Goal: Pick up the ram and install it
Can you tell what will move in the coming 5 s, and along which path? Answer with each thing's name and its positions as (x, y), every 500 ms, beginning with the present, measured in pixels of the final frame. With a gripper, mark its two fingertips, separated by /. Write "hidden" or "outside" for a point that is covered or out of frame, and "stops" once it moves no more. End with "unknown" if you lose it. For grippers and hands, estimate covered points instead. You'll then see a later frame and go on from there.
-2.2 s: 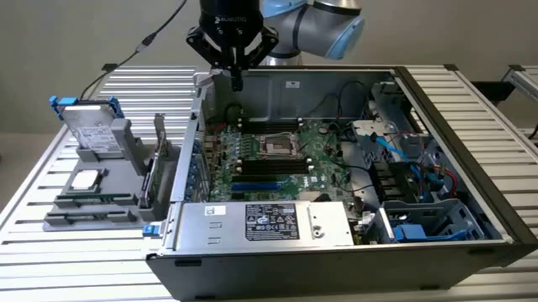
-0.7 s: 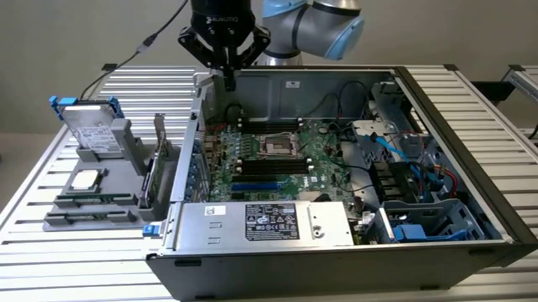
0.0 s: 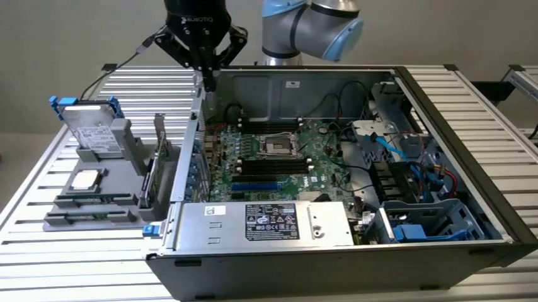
gripper: (211, 88)/(211, 88) (197, 88)/(197, 88) (183, 90)/(183, 90) (168, 90)/(168, 90) (154, 92)/(154, 92) (138, 94)/(138, 94) (123, 97)/(123, 97) (111, 103)/(111, 103) (100, 109)/(100, 109) (90, 116)/(90, 116) (82, 125)/(82, 125)

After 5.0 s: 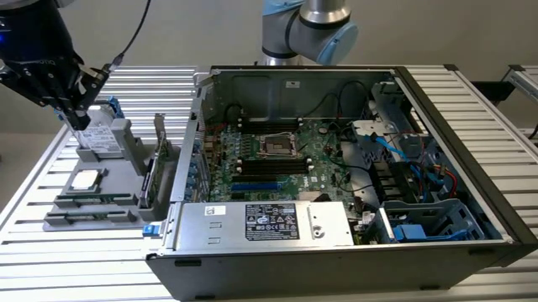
gripper: (82, 125)/(82, 125) (77, 133)/(77, 133) (74, 138)/(74, 138) (74, 142)/(74, 142) (74, 144)/(74, 144) (73, 147)/(73, 147) stops

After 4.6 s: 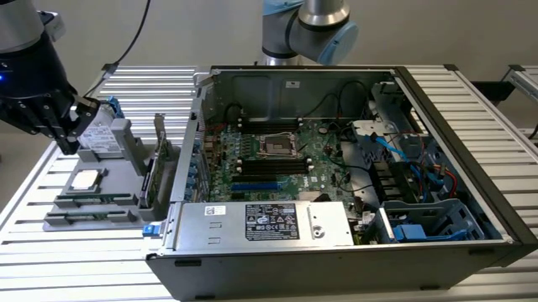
gripper: (72, 149)/(72, 149) (72, 151)/(72, 151) (72, 153)/(72, 153) (73, 155)/(73, 155) (73, 156)/(73, 156) (74, 157)/(74, 157) (74, 159)/(74, 159) (75, 161)/(74, 161) (75, 163)/(75, 163) stops

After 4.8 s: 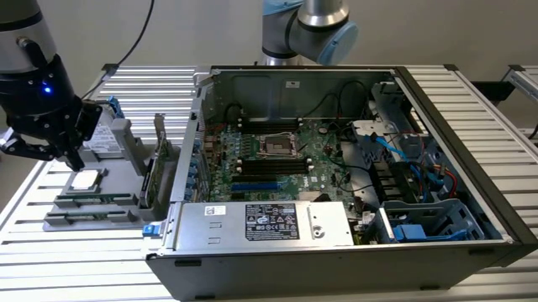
gripper: (76, 166)/(76, 166) (77, 168)/(76, 168) (78, 170)/(78, 170) (79, 171)/(79, 172) (80, 173)/(80, 173) (81, 175)/(81, 175) (80, 175)/(80, 175) (79, 176)/(78, 176) (77, 176)/(77, 176) (76, 177)/(76, 177) (76, 175)/(74, 179)

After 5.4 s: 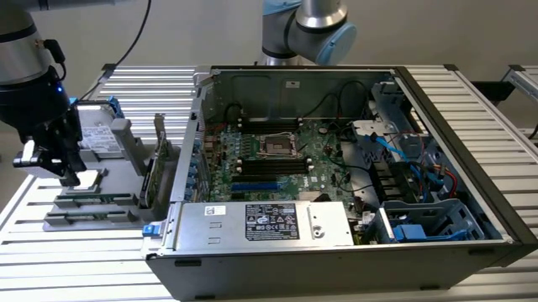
gripper: (77, 173)/(72, 182) (78, 174)/(72, 187) (76, 178)/(70, 191) (77, 182)/(71, 195) (78, 187)/(72, 200) (80, 192)/(74, 204) (81, 196)/(76, 208) (83, 199)/(78, 212) (85, 202)/(80, 215) (87, 206)/(82, 218) (89, 208)/(84, 221)

